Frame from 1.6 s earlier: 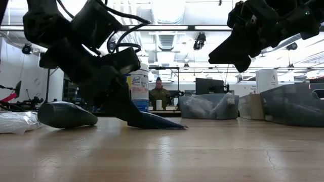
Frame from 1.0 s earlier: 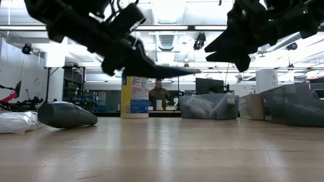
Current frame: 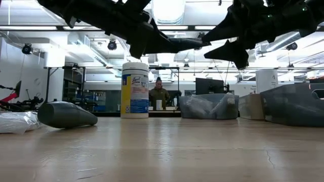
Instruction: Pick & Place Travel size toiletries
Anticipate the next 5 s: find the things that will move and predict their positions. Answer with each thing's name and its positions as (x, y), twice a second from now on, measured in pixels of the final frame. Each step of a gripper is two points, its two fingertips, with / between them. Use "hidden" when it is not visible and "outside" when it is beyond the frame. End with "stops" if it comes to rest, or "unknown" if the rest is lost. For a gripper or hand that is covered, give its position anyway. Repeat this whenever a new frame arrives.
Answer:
dark blue tube: (184, 44) (185, 44) (186, 44) (187, 46) (189, 48) (208, 57) (271, 49) hidden hidden hidden hidden
robot's left gripper: (174, 45)/(176, 50) (174, 44)/(177, 48) (174, 45)/(177, 49) (174, 46)/(176, 50) (169, 50)/(171, 52) (153, 50)/(151, 47) (148, 57)/(146, 52) stops
robot's right gripper: (201, 42)/(204, 57) (202, 40)/(202, 51) (201, 42)/(201, 45) (201, 42)/(201, 42) (203, 44)/(203, 44) (219, 52)/(219, 52) (280, 25)/(280, 25) outside outside outside outside

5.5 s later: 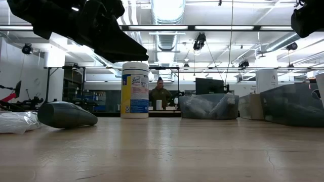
dark gray bottle: (66, 115) (66, 115) (66, 115) (66, 115) (66, 115) (66, 115) (66, 115) (66, 115) (72, 115) (79, 115) (83, 115)
robot's left gripper: (147, 58)/(145, 53) (147, 58)/(145, 53) (143, 58)/(141, 53) (143, 45)/(137, 38) (135, 49)/(127, 42) (132, 53)/(124, 46) (108, 77)/(94, 71) (69, 89)/(49, 83) (64, 106)/(49, 102) (58, 127)/(55, 125) (60, 128)/(57, 128)
robot's right gripper: outside outside outside/(319, 27) (260, 12)/(249, 22) outside outside outside outside/(233, 1) outside/(229, 7) outside/(226, 10) outside/(225, 11)

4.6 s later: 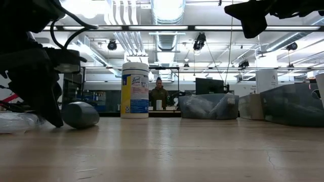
dark gray bottle: (80, 115) (83, 115) (86, 115) (90, 115) (93, 115) (103, 115) (113, 115) (125, 100) (153, 65) (168, 41) (174, 41)
robot's left gripper: (57, 130)/(54, 129) (63, 126)/(56, 128) (105, 96)/(93, 101) (98, 96)/(77, 103) (90, 101)/(73, 106) (100, 110)/(93, 117) (103, 113)/(100, 119) (121, 97)/(118, 100) (142, 64)/(144, 67) (155, 42)/(156, 46) (166, 39)/(169, 44)
robot's right gripper: outside/(225, 11) outside/(225, 10) outside/(226, 9) outside/(226, 10) outside/(225, 12) outside/(226, 15) outside/(227, 14) (233, 3)/(224, 17) (211, 21)/(212, 38) (203, 22)/(206, 48) (184, 18)/(187, 43)

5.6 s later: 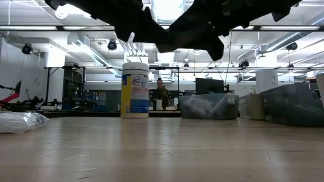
dark gray bottle: (182, 39) (184, 43) (200, 41) (233, 44) (286, 54) hidden hidden hidden hidden hidden hidden
robot's left gripper: (168, 37)/(171, 42) (167, 38)/(171, 43) (160, 35)/(158, 34) (146, 56)/(136, 53) (145, 57)/(136, 53) (145, 57)/(136, 53) (145, 58)/(136, 53) (144, 58)/(136, 53) (144, 59)/(136, 54) (140, 65)/(131, 60) (140, 65)/(131, 60)
robot's right gripper: (170, 30)/(174, 46) (172, 34)/(176, 47) (190, 37)/(193, 49) (228, 40)/(230, 50) (281, 52)/(285, 61) outside outside (321, 72)/outside (322, 88)/outside (319, 89)/outside (314, 89)/(323, 88)

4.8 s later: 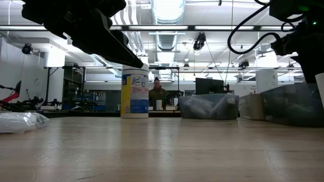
clear plastic packet with white contents: (16, 122) (16, 122) (16, 122) (16, 122) (15, 123) (19, 121) (42, 110) (78, 93) (121, 50) (129, 53) (131, 47)
robot's left gripper: (140, 65)/(131, 60) (131, 68)/(120, 62) (123, 51)/(111, 40) (74, 82)/(54, 72) (30, 110)/(10, 109) (36, 115)/(23, 118) (52, 103)/(49, 103) (86, 78)/(86, 78) (122, 38)/(122, 38) (131, 44)/(131, 44) (134, 38)/(134, 37)
robot's right gripper: (315, 89)/outside (310, 85)/(317, 86) (282, 71)/(292, 76) (238, 43)/(241, 57) (222, 62)/(225, 70) (221, 66)/(224, 73) (210, 54)/(212, 63) (202, 46)/(204, 60) (188, 33)/(190, 52) (150, 36)/(154, 50) (148, 36)/(151, 45)

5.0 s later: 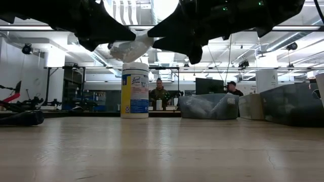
clear plastic packet with white contents: (131, 47) (132, 49) (140, 47) (149, 45) (165, 49) (192, 62) (208, 80) (213, 85) (215, 89) (211, 94) (205, 99)
robot's left gripper: (134, 38)/(134, 37) (134, 37)/(134, 37) (133, 40)/(134, 36) (129, 42)/(129, 38) (120, 51)/(119, 47) (118, 53)/(117, 48) (117, 56)/(116, 51) stops
robot's right gripper: (148, 35)/(151, 45) (151, 44)/(151, 44) (151, 44)/(151, 44) (155, 44)/(155, 44) (180, 34)/(180, 34) (201, 53)/(201, 53) (212, 72)/(212, 72) (217, 79)/(217, 79) (218, 79)/(218, 79) (216, 79)/(219, 80) (215, 80)/(221, 80)

